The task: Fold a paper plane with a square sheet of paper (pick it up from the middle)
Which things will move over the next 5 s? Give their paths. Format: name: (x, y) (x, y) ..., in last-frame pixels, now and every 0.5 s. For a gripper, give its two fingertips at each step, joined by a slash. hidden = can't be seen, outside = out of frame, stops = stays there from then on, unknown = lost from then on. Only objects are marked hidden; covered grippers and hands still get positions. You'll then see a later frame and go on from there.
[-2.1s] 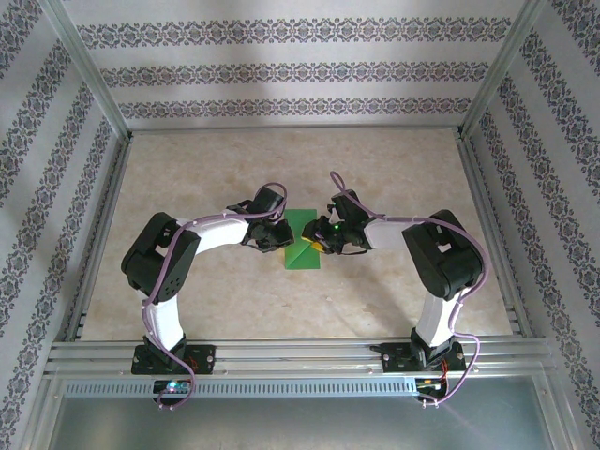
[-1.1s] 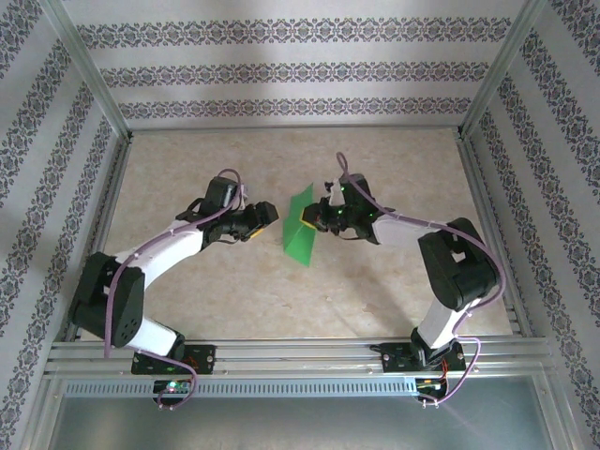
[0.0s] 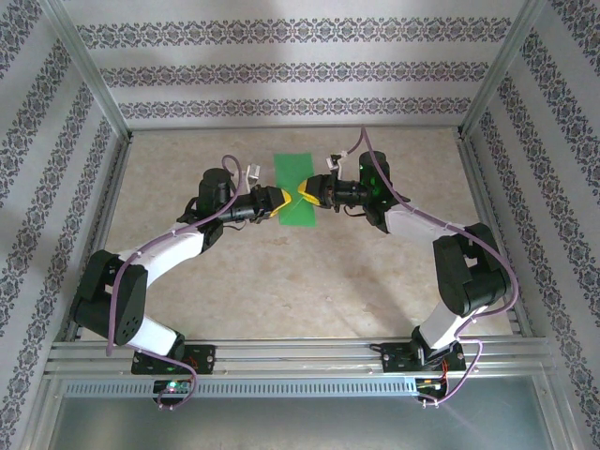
green folded paper: (294, 189) (264, 188) (259, 219) (266, 231) (266, 232) (271, 233) (284, 236) (288, 236) stops
robot's left gripper: (288, 201)/(290, 198) (263, 198)/(264, 198) (253, 218)/(255, 218) (272, 239)/(289, 242) (211, 234)/(238, 220) (203, 235)/(229, 217) (211, 236)/(235, 218) (231, 238)/(253, 221) (252, 250)/(273, 233) (263, 254)/(277, 242) (271, 250)/(278, 244)
robot's right gripper: (299, 189)/(300, 192) (332, 192)/(341, 202) (363, 202)/(378, 211) (361, 211)/(376, 220) (276, 230)/(291, 233) (256, 243)/(272, 245) (283, 249)/(297, 248) (288, 231)/(307, 233) (286, 233)/(302, 238) stops

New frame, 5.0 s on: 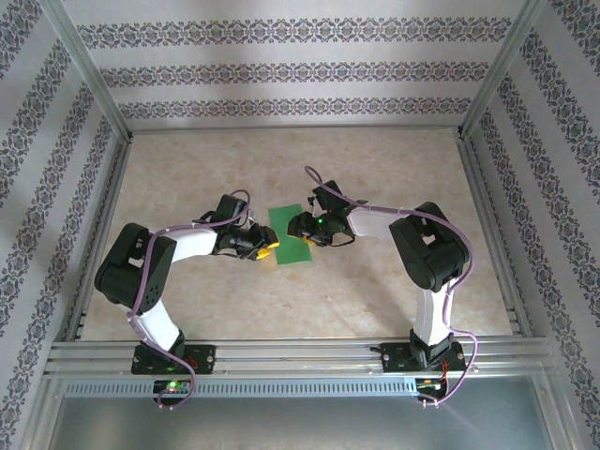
robot's left gripper: (271, 250)/(278, 244) (276, 249)/(282, 242) (280, 242)/(284, 237) (281, 241)/(284, 238) (282, 238)/(282, 238) (284, 232)/(284, 232) (283, 234)/(283, 234) (279, 237)/(282, 234) (265, 217)/(271, 212) (278, 227)/(282, 225) (278, 234)/(280, 233)
robot's right gripper: (290, 234)/(304, 240) (291, 234)/(304, 240) (291, 234)/(304, 240) (291, 234)/(303, 240) (297, 224)/(314, 224) (285, 256)/(299, 239) (287, 255)/(298, 240) (290, 251)/(291, 249) (285, 256)/(286, 255) (282, 265)/(283, 264) (284, 259)/(285, 258)

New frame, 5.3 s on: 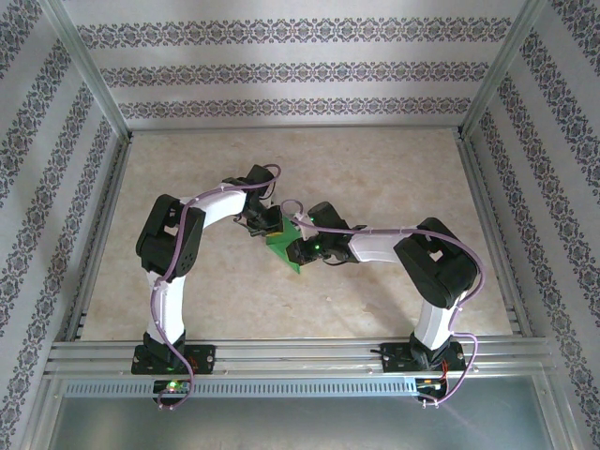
robot's left gripper: (278, 234)/(280, 234) (279, 234)/(280, 234) (279, 234)/(280, 234) (279, 234)/(280, 234) (279, 234)/(280, 234) (278, 233)/(280, 233) (277, 229)/(279, 228) (285, 244)/(286, 243) (282, 252)/(283, 252) stops
robot's right gripper: (287, 255)/(289, 254) (291, 254)/(292, 254) (292, 255)/(293, 254) (292, 255)/(294, 254) (292, 254)/(294, 254) (293, 254)/(295, 254) (293, 254)/(294, 254) (292, 254)/(293, 253) (291, 253)/(293, 253) (290, 253)/(293, 253) (297, 240)/(303, 240)

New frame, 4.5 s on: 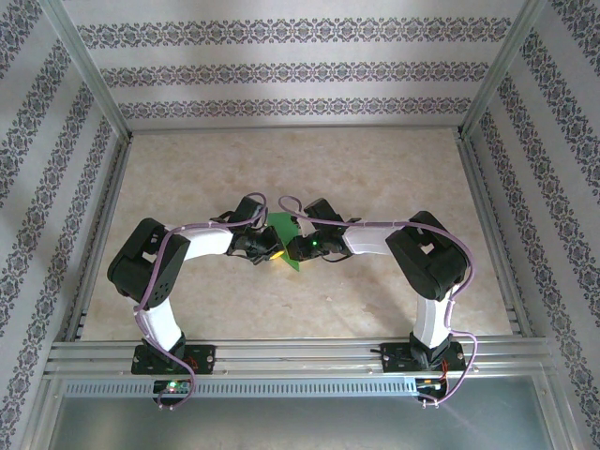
robot's left gripper: (282, 252)/(282, 252) (282, 252)/(282, 252) (282, 251)/(283, 251) (283, 251)/(283, 251) (283, 251)/(283, 251) (283, 250)/(284, 249) (283, 250)/(284, 250) (283, 250)/(284, 250) (281, 249)/(282, 248) (266, 240)/(268, 239) (248, 229)/(252, 227)
robot's right gripper: (290, 253)/(293, 253) (297, 240)/(303, 240) (291, 264)/(292, 263) (291, 264)/(293, 263) (291, 261)/(292, 261) (292, 262)/(293, 262) (301, 277)/(302, 276) (294, 263)/(295, 263) (297, 266)/(298, 266) (297, 264)/(298, 264) (306, 267)/(308, 266)

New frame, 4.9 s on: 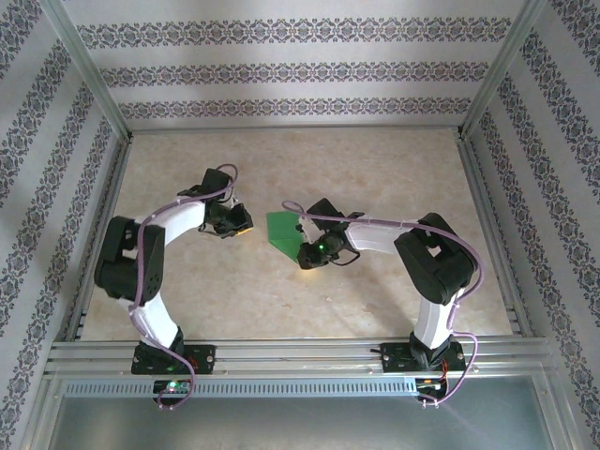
robot's left gripper: (248, 229)/(251, 228) (264, 247)/(271, 242) (272, 247)/(277, 243) (274, 248)/(278, 244) (272, 247)/(276, 243) (272, 246)/(277, 241) (275, 247)/(281, 242) (277, 246)/(282, 241) (281, 242)/(284, 239) (283, 238)/(283, 238) (284, 236)/(285, 236)
robot's right gripper: (302, 265)/(304, 265) (300, 242)/(306, 242) (298, 246)/(305, 246) (294, 244)/(299, 244) (290, 242)/(297, 240) (296, 248)/(303, 248) (297, 249)/(304, 250) (298, 249)/(304, 249) (299, 248)/(306, 249) (303, 238)/(316, 237) (298, 258)/(311, 251)

